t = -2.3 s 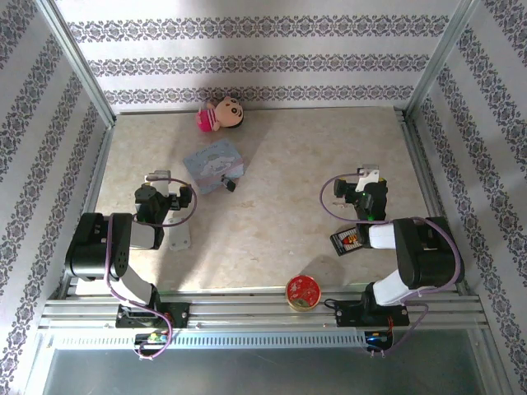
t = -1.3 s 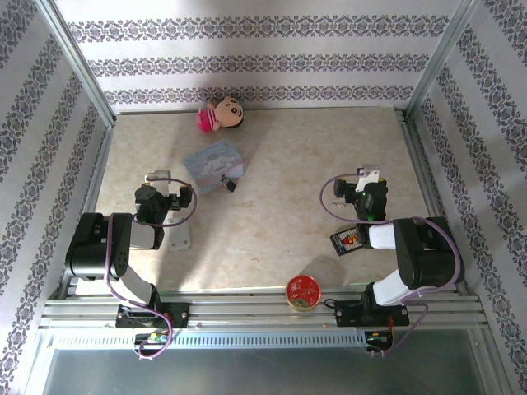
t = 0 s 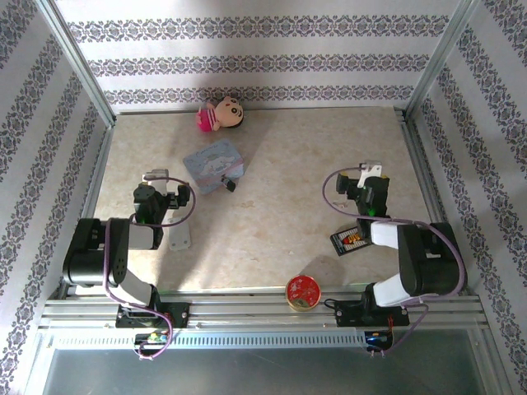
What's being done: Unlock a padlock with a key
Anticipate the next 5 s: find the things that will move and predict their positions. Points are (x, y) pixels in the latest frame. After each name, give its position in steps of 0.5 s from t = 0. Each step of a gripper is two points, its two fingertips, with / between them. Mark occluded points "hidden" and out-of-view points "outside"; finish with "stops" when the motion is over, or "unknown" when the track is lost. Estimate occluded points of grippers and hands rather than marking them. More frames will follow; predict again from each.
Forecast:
small silver key: (340, 205) (340, 205) (340, 205) (340, 205) (340, 205) hidden hidden hidden hidden hidden (280, 170)
robot's left gripper: (157, 180)/(185, 181) (144, 172)/(172, 167) (173, 180)/(199, 176) (192, 188)/(216, 184) (195, 183)/(218, 179) (195, 183)/(218, 178) (195, 183)/(218, 178) (196, 183)/(218, 178) (200, 182)/(223, 179) (229, 177)/(250, 185) (258, 176)/(272, 187)
robot's right gripper: (346, 173)/(374, 175) (359, 170)/(388, 178) (366, 189)/(391, 202) (361, 206)/(377, 216) (346, 207)/(358, 217) (341, 205)/(350, 212) (344, 207)/(348, 211) (340, 202)/(340, 202) (335, 194)/(335, 194) (308, 174)/(308, 174) (285, 166)/(285, 166)

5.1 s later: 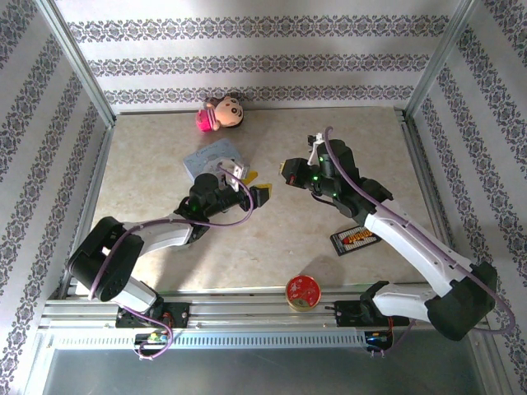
small silver key: (280, 170) (276, 167) (273, 166) (271, 167) (270, 168) (269, 169) (259, 180) (259, 193) (261, 202) stops
robot's left gripper: (259, 174)/(273, 185) (262, 172)/(272, 182) (270, 173)/(277, 182) (275, 168)/(280, 174) (278, 171)/(279, 172) (274, 170)/(274, 171) (261, 176)/(261, 176) (255, 198)/(255, 199) (255, 213)/(255, 213) stops
robot's right gripper: (283, 166)/(283, 166) (279, 164)/(279, 164) (275, 163)/(275, 163) (274, 164)/(274, 164) (273, 165)/(273, 165) (271, 163)/(274, 164) (282, 158)/(293, 158) (279, 171)/(291, 164) (273, 189)/(283, 180) (269, 199)/(275, 191) (261, 209)/(265, 203)

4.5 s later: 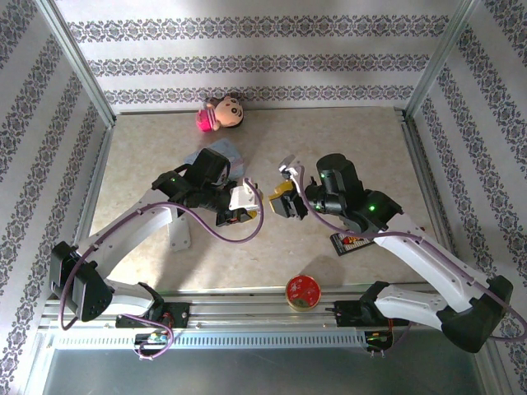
small silver key: (261, 204) (261, 204) (261, 204) (260, 203) (267, 198) (284, 182) (284, 176) (280, 172) (276, 170) stops
robot's left gripper: (256, 216)/(256, 216) (256, 217)/(256, 217) (256, 217)/(256, 217) (254, 218)/(254, 218) (249, 192)/(256, 225) (238, 167)/(260, 187) (241, 168)/(261, 177) (247, 162)/(256, 164) (251, 160)/(257, 162) (256, 158)/(260, 159) (262, 162)/(264, 162)
robot's right gripper: (268, 200)/(275, 192) (261, 209)/(265, 203) (256, 211)/(259, 206) (253, 210)/(253, 210) (276, 194)/(276, 194) (290, 177)/(290, 177) (289, 173)/(289, 173) (286, 168)/(286, 168) (282, 169)/(282, 169) stops

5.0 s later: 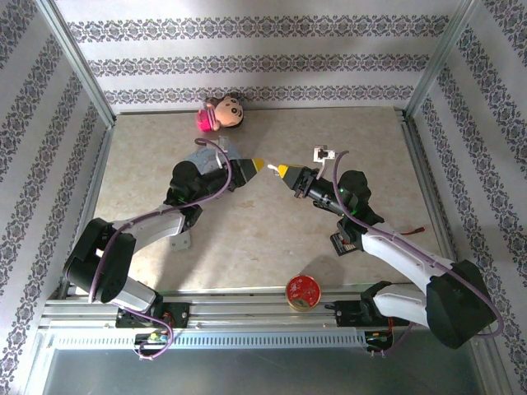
small silver key: (273, 168) (273, 170) (273, 171) (271, 174) (259, 187) (253, 197) (256, 200) (255, 197) (254, 194) (254, 189) (260, 182)
robot's left gripper: (262, 162)/(264, 162) (273, 164)/(274, 164) (273, 166)/(273, 166) (271, 170)/(271, 170) (257, 182)/(257, 182) (252, 192)/(252, 192) (255, 195)/(255, 195) (255, 192)/(255, 192) (253, 189)/(253, 189) (245, 176)/(250, 183) (207, 162)/(232, 163)
robot's right gripper: (279, 167)/(279, 167) (277, 168)/(277, 168) (278, 168)/(278, 168) (276, 173)/(278, 173) (279, 180)/(284, 178) (279, 186)/(285, 182) (268, 195)/(272, 192) (256, 198)/(258, 196) (256, 196)/(256, 195) (259, 190)/(259, 190) (263, 184)/(263, 184)

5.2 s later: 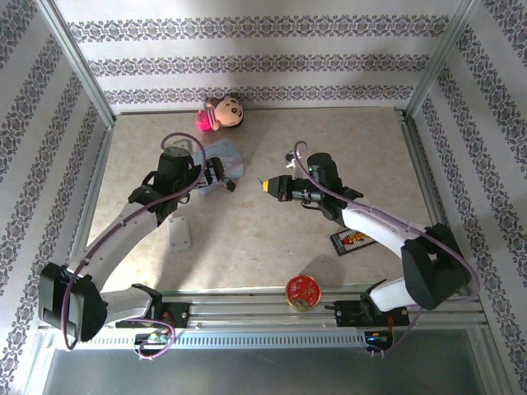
small silver key: (261, 182) (270, 182) (279, 188) (280, 186) (280, 186) (280, 186) (281, 187) (281, 187) (281, 190) (278, 200) (271, 213)
light blue tin box: (214, 166) (214, 166) (214, 166) (214, 166) (214, 165) (214, 165) (214, 165) (214, 165) (214, 165) (219, 170) (226, 177)
robot's left gripper: (191, 171)/(218, 164) (196, 190)/(223, 179) (209, 192)/(234, 181) (213, 189)/(237, 178) (215, 190)/(234, 180) (213, 194)/(231, 185) (218, 187)/(235, 179) (220, 188)/(234, 181) (224, 186)/(231, 183) (233, 190)/(240, 187) (243, 205)/(249, 201)
robot's right gripper: (264, 185)/(264, 185) (272, 185)/(272, 185) (281, 191)/(281, 191) (283, 189)/(283, 189) (283, 189)/(283, 189) (283, 189)/(283, 189) (283, 189)/(283, 189) (283, 190)/(283, 190) (284, 192)/(284, 192) (283, 201)/(283, 201) (275, 217)/(275, 217)

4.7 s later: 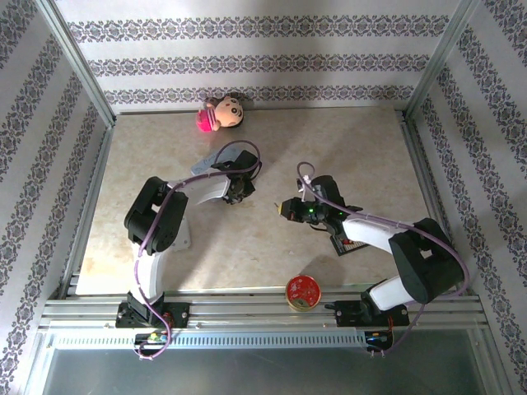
small silver key: (277, 206) (267, 217) (261, 223) (257, 223) (255, 219) (255, 218) stops
light blue tin box: (221, 172) (230, 180) (233, 184) stops
robot's left gripper: (238, 195)/(245, 191) (243, 210)/(250, 206) (246, 212)/(252, 207) (247, 212)/(253, 207) stops
robot's right gripper: (279, 209)/(279, 209) (271, 221)/(271, 221) (261, 225)/(261, 225) (260, 225)/(260, 225) (257, 222)/(257, 222) (257, 220)/(257, 220) stops

